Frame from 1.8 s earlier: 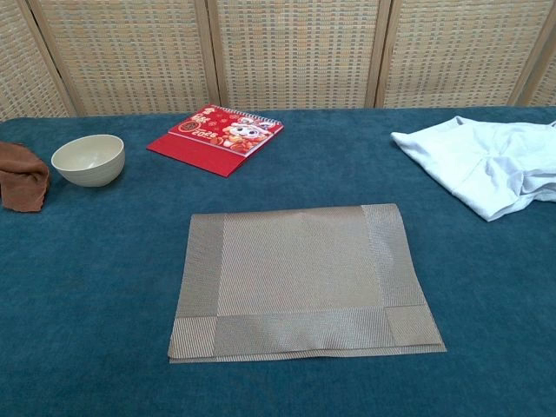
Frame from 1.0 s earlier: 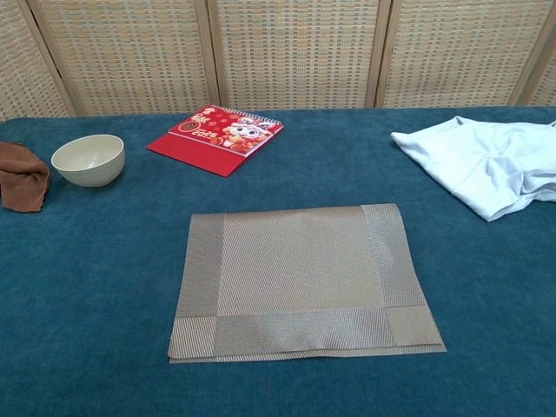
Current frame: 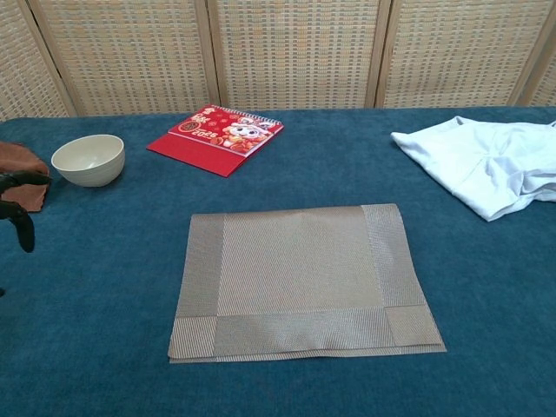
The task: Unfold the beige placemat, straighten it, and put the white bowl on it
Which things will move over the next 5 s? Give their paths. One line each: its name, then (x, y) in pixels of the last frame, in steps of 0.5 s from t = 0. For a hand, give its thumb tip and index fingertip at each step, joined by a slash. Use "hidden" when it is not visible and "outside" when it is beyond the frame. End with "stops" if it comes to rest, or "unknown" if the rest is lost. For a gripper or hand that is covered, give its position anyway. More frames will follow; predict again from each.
beige woven placemat: (301, 281) (301, 281) (301, 281) (301, 281) (301, 281) (302, 281) (303, 279) (303, 278) (301, 278) (298, 275) (295, 267)
left robot hand: (2, 293)/(29, 249) (84, 325)/(108, 296) (127, 351)/(150, 325) (150, 355)/(171, 334) (163, 355)/(184, 337) (175, 353)/(194, 338) (182, 347)/(191, 338) (181, 339)/(186, 335) (181, 301)/(186, 297) (192, 233)/(197, 228) (208, 159)/(212, 154)

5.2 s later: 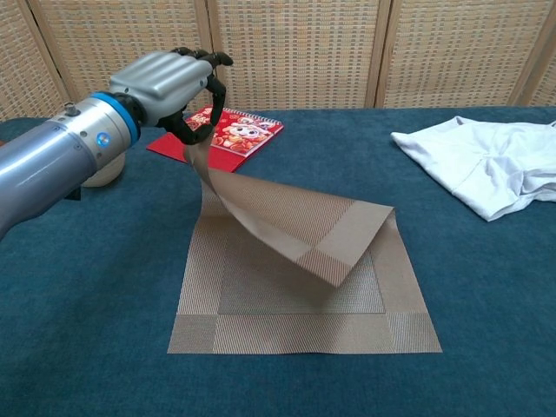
beige woven placemat: (294, 260) (293, 248) (291, 229) (291, 233) stops
left robot hand: (210, 129)/(214, 123) (194, 113)/(198, 108) (186, 104)/(190, 98) (179, 119)/(185, 111) (167, 130)/(182, 98) (152, 131)/(174, 71) (49, 139)/(73, 70) outside outside outside outside
right robot hand: outside outside outside outside outside outside outside outside outside (540, 312)/(489, 221) (474, 358)/(426, 259)

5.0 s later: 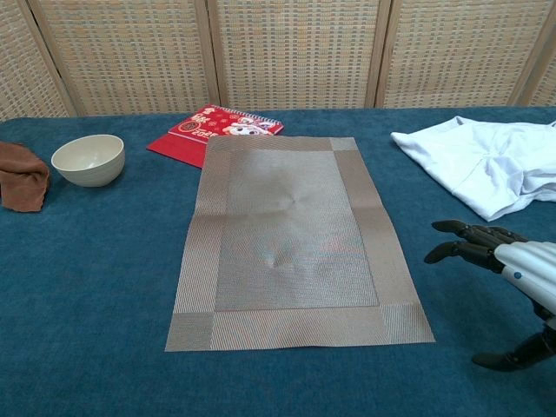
beige woven placemat: (293, 235) (293, 235) (293, 235) (293, 233) (293, 231) (296, 233) (305, 242) (308, 248) (321, 247) (381, 252) (433, 245)
right robot hand: (474, 359)/(427, 260) (463, 349)/(420, 253) (437, 352)/(399, 262) (419, 336)/(389, 267) (410, 307)/(386, 264) (418, 298)/(398, 264) (450, 298)/(434, 271) (451, 313)/(437, 287) (472, 288)/(458, 264) (532, 237)/(528, 216) outside

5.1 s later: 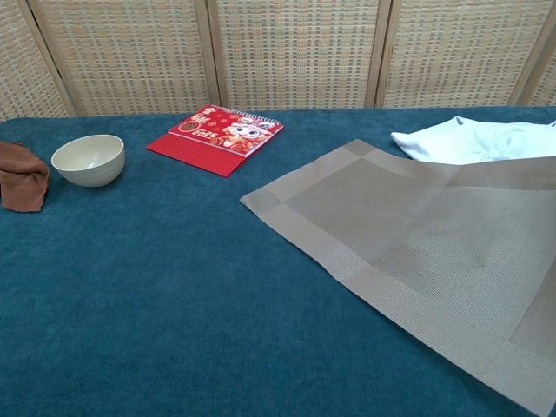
beige woven placemat: (442, 242) (448, 228) (466, 208) (463, 214) stops
left robot hand: outside outside outside outside outside outside (107, 172)/(155, 99) (206, 207)/(252, 154) (242, 218)/(282, 170) (275, 223)/(314, 171) (293, 218)/(324, 181)

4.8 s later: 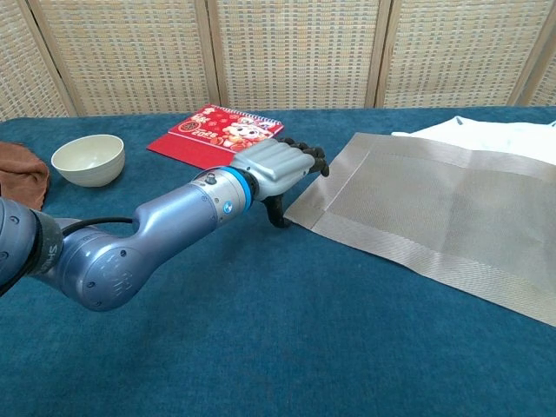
beige woven placemat: (463, 215) (464, 215) (446, 222) (412, 231) (376, 241) (342, 256) (316, 271) (308, 278) (301, 283) stops
left robot hand: (288, 224)/(326, 175) (300, 208)/(321, 191) (294, 197)/(308, 189) (265, 192)/(277, 180) (223, 198)/(234, 191) (180, 218)/(193, 217) (148, 240)/(163, 244) (142, 264)/(160, 270) (125, 289)/(161, 259) (71, 280)/(128, 191) (9, 211)/(50, 130)

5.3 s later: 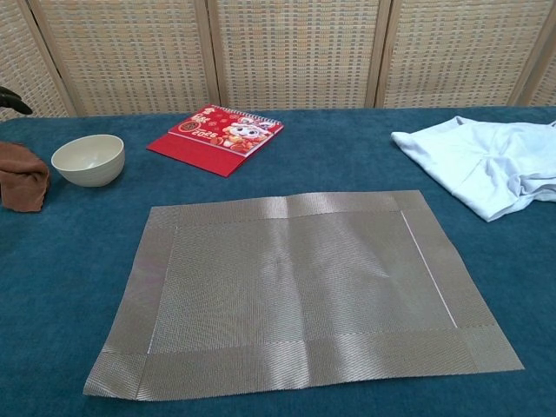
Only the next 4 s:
white bowl: (89, 161) (89, 161) (88, 161) (85, 158) (99, 149) (163, 178) (238, 218) (275, 242) (285, 244)
left robot hand: (0, 178)/(30, 112) (31, 168)/(53, 131) (61, 188)/(76, 163) (75, 188)/(79, 170) (91, 181)/(91, 165) (149, 213)/(149, 195) (216, 254)/(218, 236) (248, 273)/(255, 249) (237, 252)/(262, 177)

